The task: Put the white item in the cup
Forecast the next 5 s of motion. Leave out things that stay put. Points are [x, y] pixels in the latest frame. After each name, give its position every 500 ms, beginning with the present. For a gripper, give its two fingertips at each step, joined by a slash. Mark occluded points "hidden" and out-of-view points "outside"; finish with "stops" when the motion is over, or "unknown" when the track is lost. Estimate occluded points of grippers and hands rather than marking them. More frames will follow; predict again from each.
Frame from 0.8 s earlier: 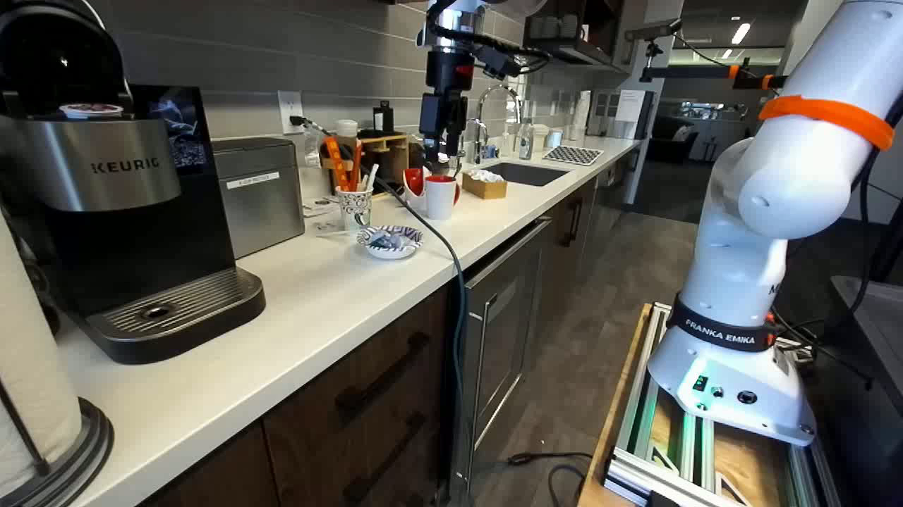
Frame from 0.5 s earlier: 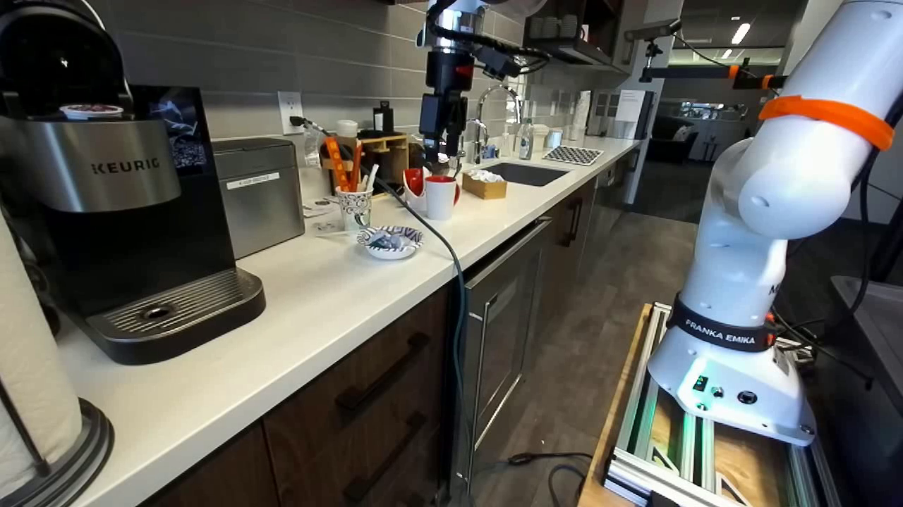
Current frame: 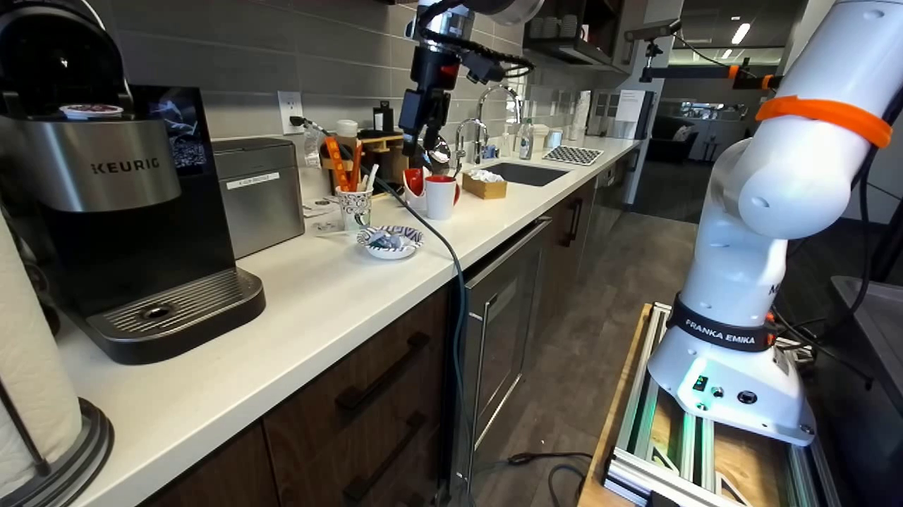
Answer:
thin white utensil: [336, 234] [336, 234] [336, 234] [336, 234] [336, 234] [336, 234] [335, 232] [330, 220] [326, 208] [342, 174] [372, 135]
gripper: [430, 150]/[412, 157] [395, 188]/[375, 198] [382, 205]/[359, 216] [370, 201]/[345, 214] [373, 220]/[346, 233] [365, 222]/[337, 234] [361, 226]/[340, 236] [352, 235]/[346, 237] [329, 218]/[323, 221] [369, 157]/[365, 161] [399, 122]/[397, 128]

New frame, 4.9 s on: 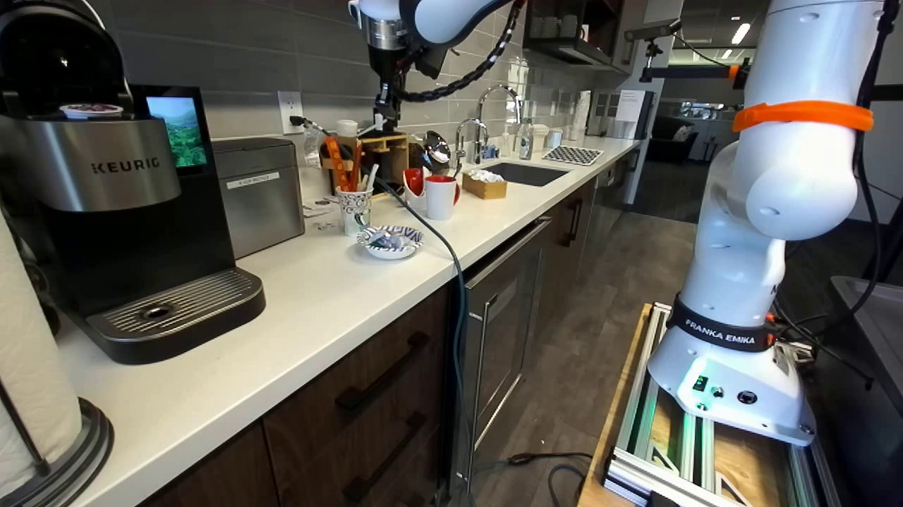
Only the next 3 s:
thin white utensil: [371, 130] [375, 151] [380, 172] [372, 179] [365, 181] [360, 187] [360, 194]
gripper: [395, 118]/[393, 124] [401, 148]/[402, 155] [389, 162]/[391, 168] [383, 166]/[386, 172] [370, 161]/[373, 167] [371, 157]/[375, 164] [371, 138]/[382, 162]

